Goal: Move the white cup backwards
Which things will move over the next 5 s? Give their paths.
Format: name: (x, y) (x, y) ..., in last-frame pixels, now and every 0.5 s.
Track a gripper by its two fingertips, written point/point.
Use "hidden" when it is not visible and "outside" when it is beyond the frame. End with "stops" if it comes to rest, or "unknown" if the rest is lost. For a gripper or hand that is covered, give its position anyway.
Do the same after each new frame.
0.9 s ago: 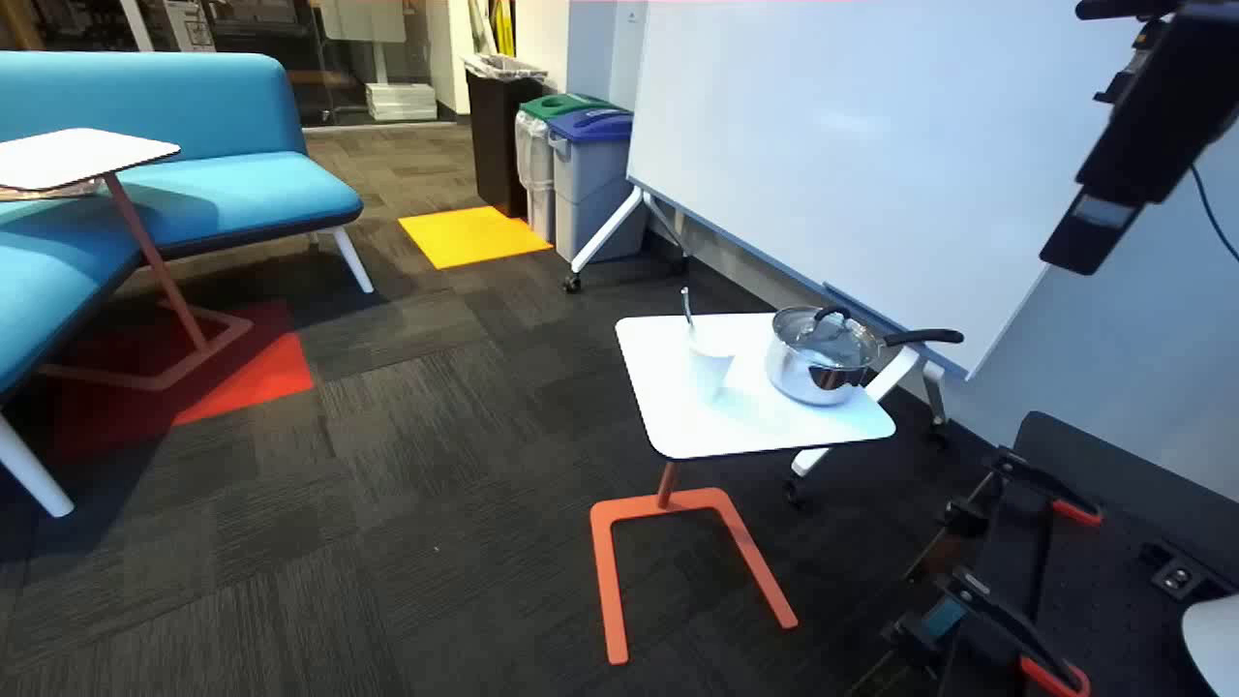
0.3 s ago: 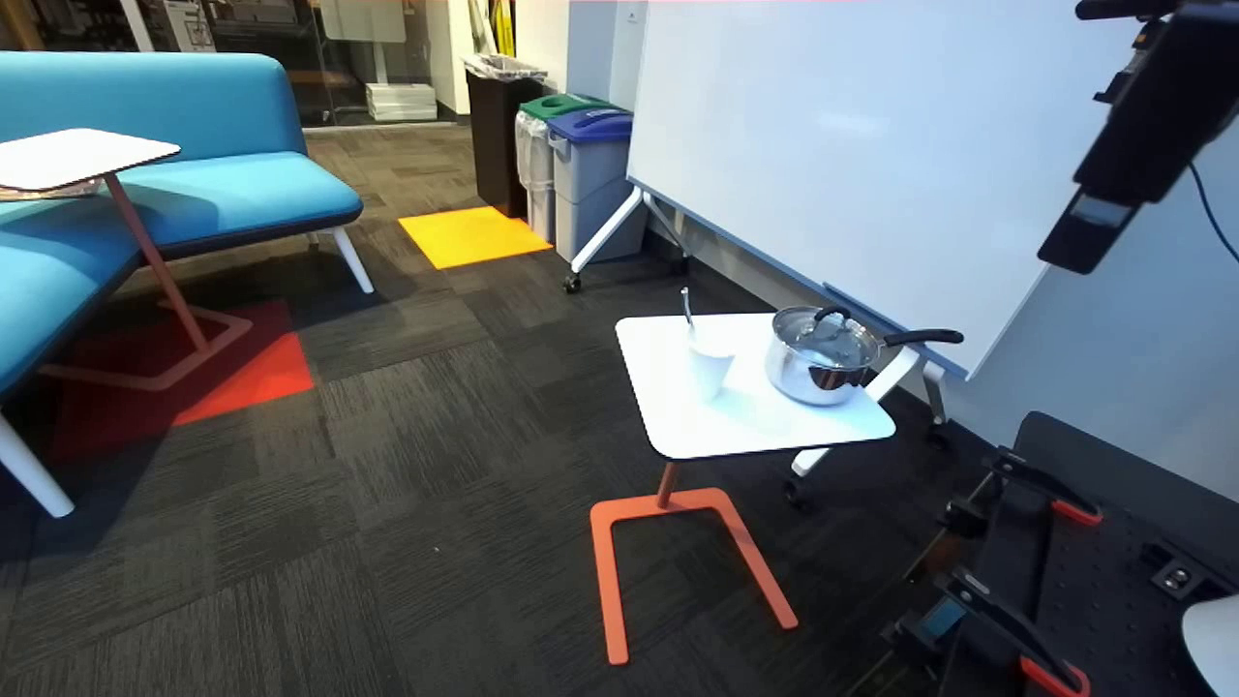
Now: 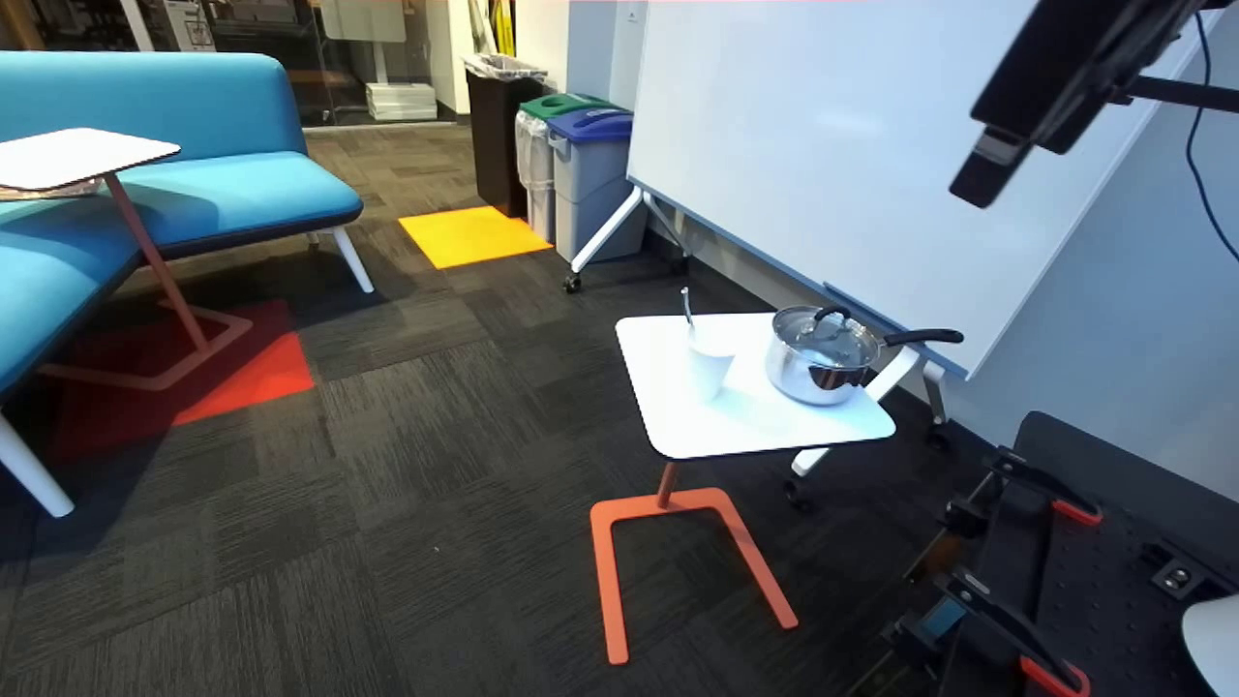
white cup: (709, 366) (709, 366) (709, 366) (709, 366) (709, 366) (709, 366) (709, 366) (709, 366) (707, 361) (696, 321) (683, 275)
gray pen: (693, 333) (693, 333) (693, 333) (693, 333) (693, 333) (693, 333) (693, 333) (693, 333) (691, 330) (682, 290) (672, 244)
gripper: (1043, 150)/(976, 198) (920, 126)/(847, 139) (898, 141)/(824, 149) (818, 198)/(746, 182) (760, 273)/(698, 251) (770, 293)/(710, 271) (782, 355)/(727, 331) (757, 370)/(719, 352) (734, 367)/(725, 363) (723, 342)/(722, 342) (704, 281)/(702, 280)

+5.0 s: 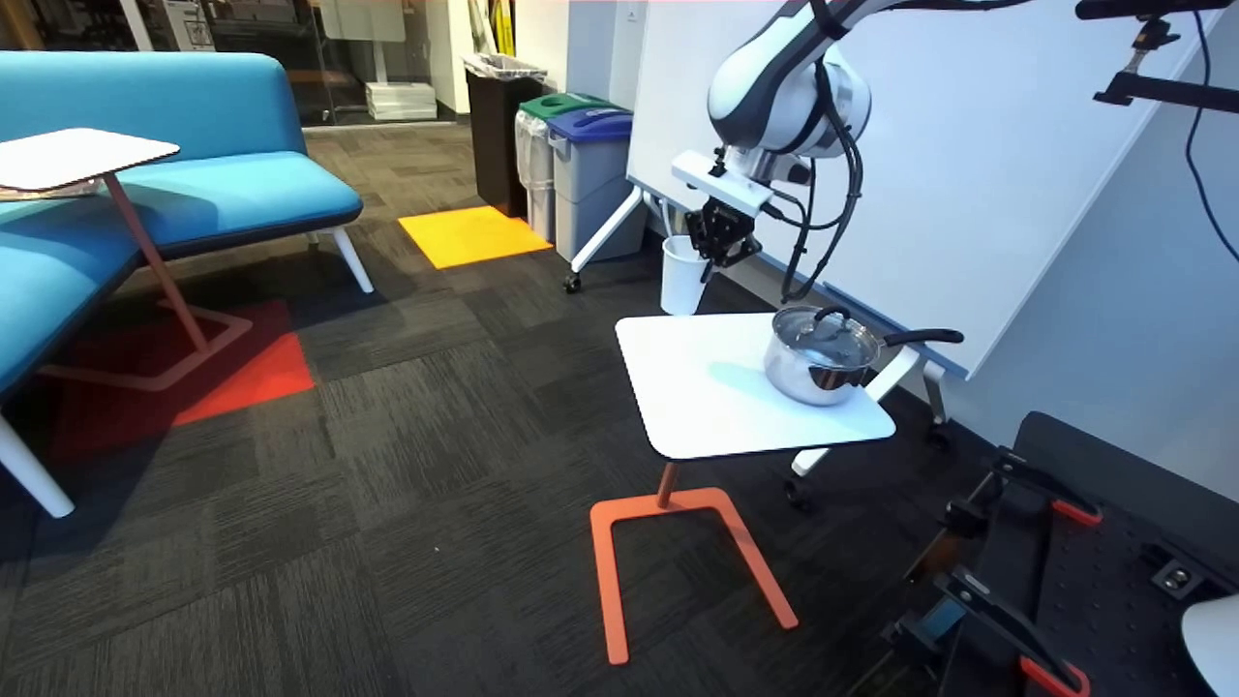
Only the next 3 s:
white cup: (683, 275) (668, 279) (659, 299) stops
gray pen: (672, 244) (655, 249) (646, 272) (641, 282) stops
gripper: (704, 281)/(702, 280) (684, 281)/(683, 280) (675, 301)/(674, 301) (671, 311)/(670, 310) (685, 313)/(665, 301) (713, 288)/(673, 264) (763, 268)/(714, 251)

